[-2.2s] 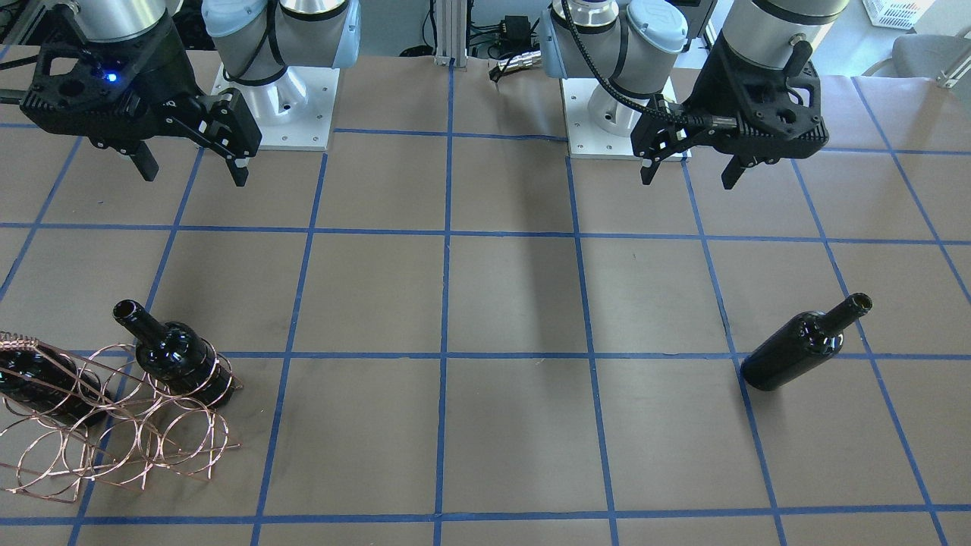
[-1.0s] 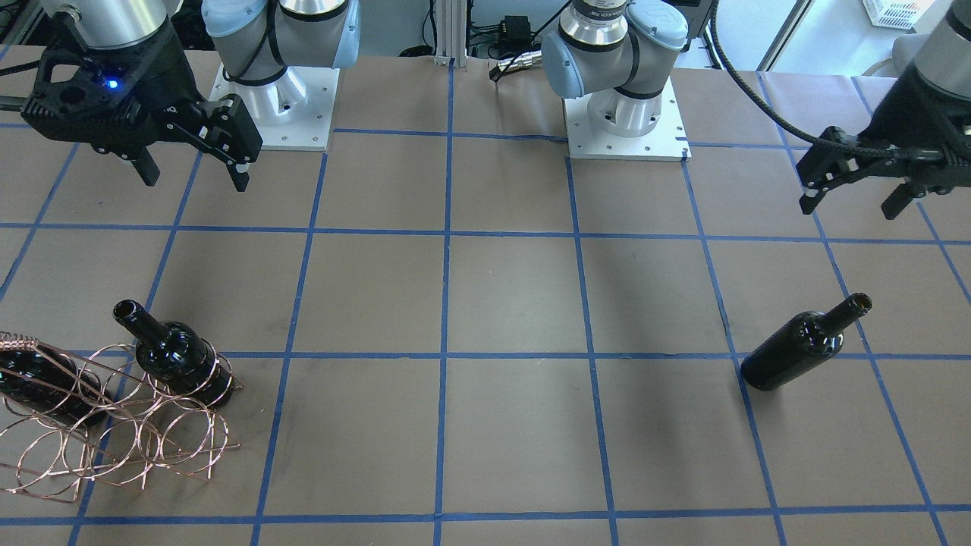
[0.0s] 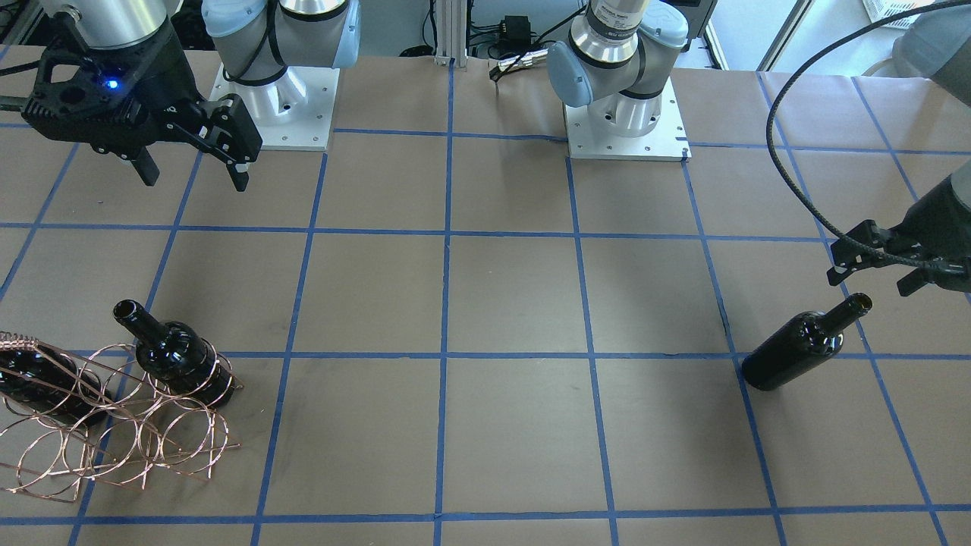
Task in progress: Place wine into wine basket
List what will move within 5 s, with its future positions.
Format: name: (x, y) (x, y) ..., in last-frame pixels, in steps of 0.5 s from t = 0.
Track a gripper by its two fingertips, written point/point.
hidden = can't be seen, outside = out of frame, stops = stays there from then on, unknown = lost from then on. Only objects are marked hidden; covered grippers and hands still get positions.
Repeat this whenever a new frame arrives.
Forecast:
dark wine bottle: (801, 344) (801, 344) (801, 344) (801, 344) (801, 344) (802, 344) (759, 323) (671, 279) (582, 245) (492, 219) (479, 221)
robot's left gripper: (895, 291)/(830, 281) (880, 308)/(819, 299) (874, 313)/(813, 308) (867, 317)/(806, 314) (861, 321)/(812, 319) (846, 323)/(824, 322) (841, 313)/(819, 312) (740, 258)/(718, 256) (581, 194)/(559, 191) (498, 181)/(477, 178) (485, 186)/(464, 183)

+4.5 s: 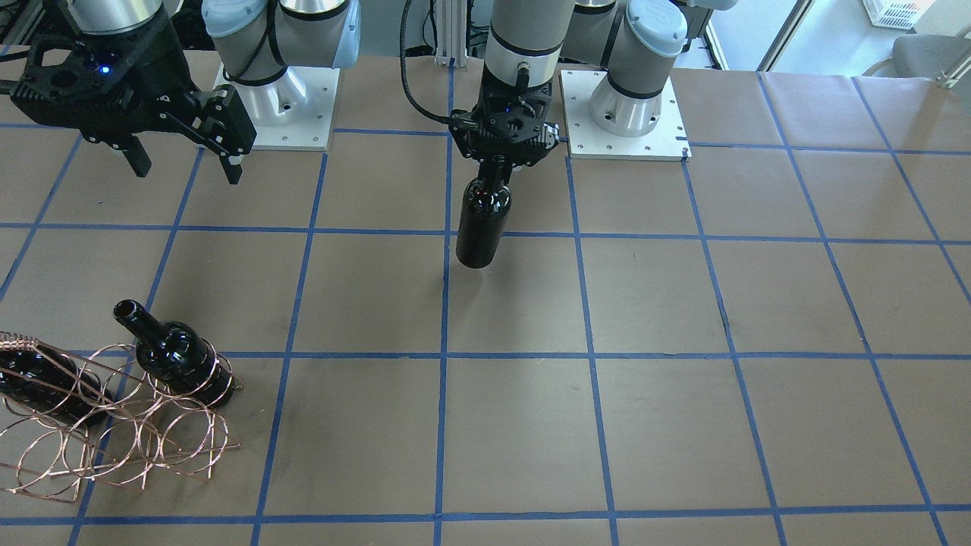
robot's left gripper: (495, 182)/(474, 179) (484, 186)/(463, 183) (485, 190)/(465, 187) (483, 191)/(463, 188) (485, 189)/(465, 186) (486, 190)/(465, 187) (489, 190)/(465, 187) (506, 195)/(461, 189) (628, 197)/(557, 188) (714, 176)/(638, 167) (767, 172)/(692, 165)
robot's right gripper: (235, 180)/(151, 172) (234, 183)/(150, 176) (235, 182)/(151, 175) (235, 183)/(150, 176) (234, 183)/(150, 176) (235, 184)/(151, 177) (234, 183)/(150, 175) (233, 185)/(150, 178) (237, 181)/(154, 174) (314, 167)/(233, 167) (420, 149)/(346, 152)

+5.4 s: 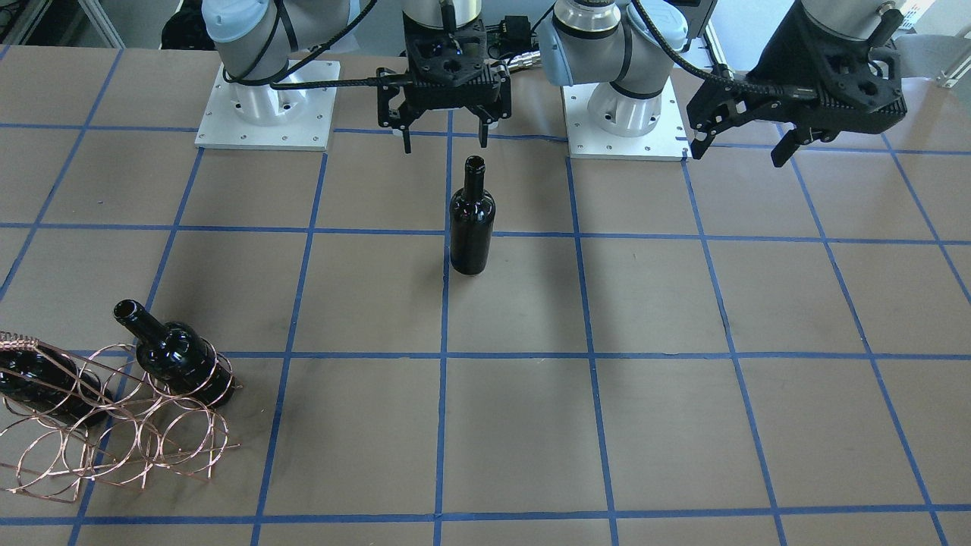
robot's right gripper: (476, 145)/(407, 149) (512, 155)/(448, 159) (503, 165)/(444, 168) (497, 179)/(440, 182) (496, 184)/(444, 187) (490, 186)/(447, 188) (486, 193)/(452, 195) (479, 195)/(473, 195) (482, 194)/(477, 194) (499, 190)/(456, 193) (492, 184)/(451, 187)

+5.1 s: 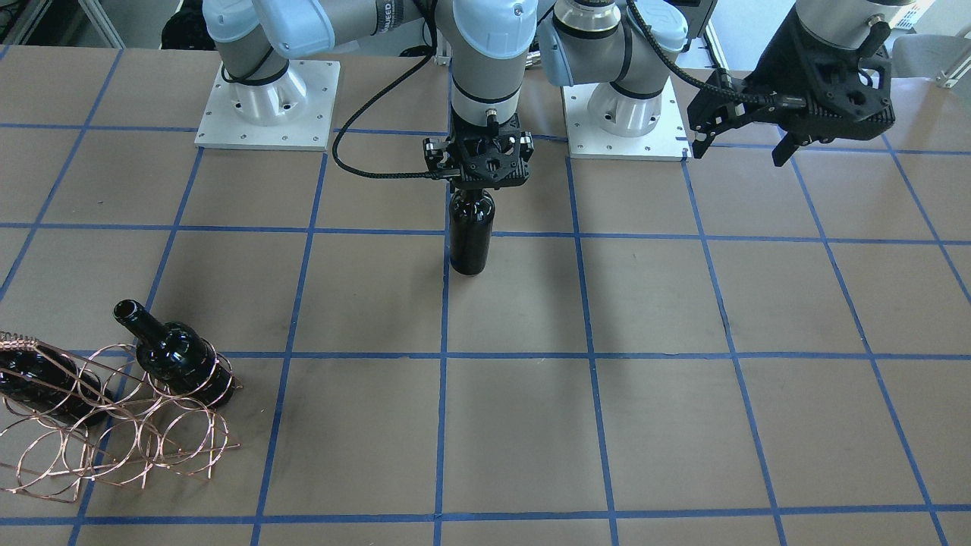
dark wine bottle: (472, 223) (476, 223) (447, 214) (352, 201) (241, 188) (163, 195) (107, 217) (52, 239) (52, 274) (64, 311) (68, 328)
robot's left gripper: (770, 162)/(697, 154) (771, 162)/(697, 154) (771, 161)/(698, 154) (772, 161)/(698, 154) (772, 161)/(698, 154) (772, 161)/(699, 154) (772, 161)/(699, 154) (773, 160)/(699, 156) (737, 158)/(663, 163) (703, 161)/(630, 162) (703, 163)/(630, 161)
robot's right gripper: (492, 184)/(452, 187) (488, 185)/(468, 187) (462, 178)/(440, 180) (360, 151)/(335, 154) (195, 122)/(165, 128) (82, 98)/(49, 105) (17, 138)/outside (8, 182)/outside (15, 221)/outside (29, 251)/outside (34, 267)/outside

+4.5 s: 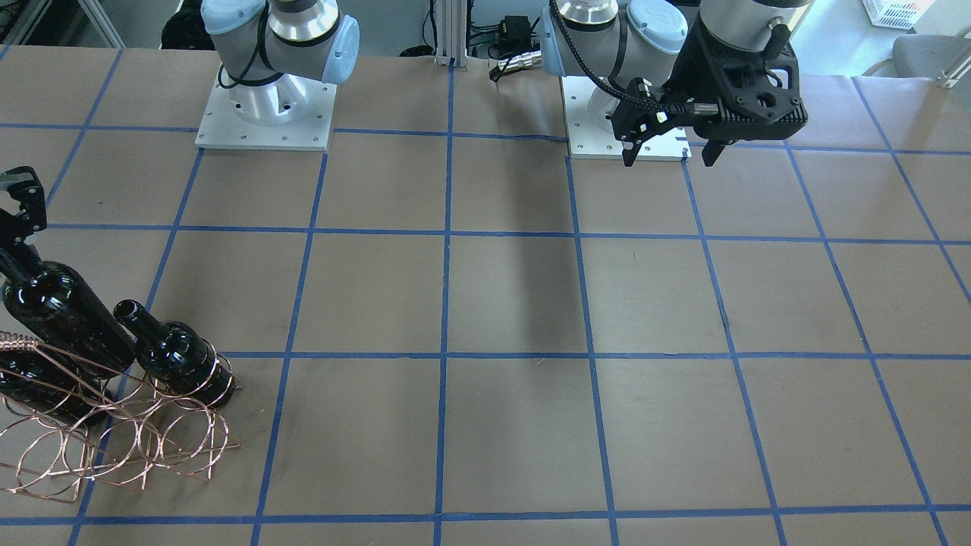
dark wine bottle: (65, 314) (68, 329) (73, 336) (79, 341) (84, 347) (88, 353) (93, 359) stops
robot's right gripper: (30, 252)/outside (34, 268)/outside (37, 281)/(3, 295) (48, 287)/(16, 301) (52, 294)/(22, 308) (54, 302)/(24, 317) (60, 314)/(30, 329) (62, 312)/(24, 331) (62, 275)/outside (69, 193)/outside (162, 145)/(73, 140)

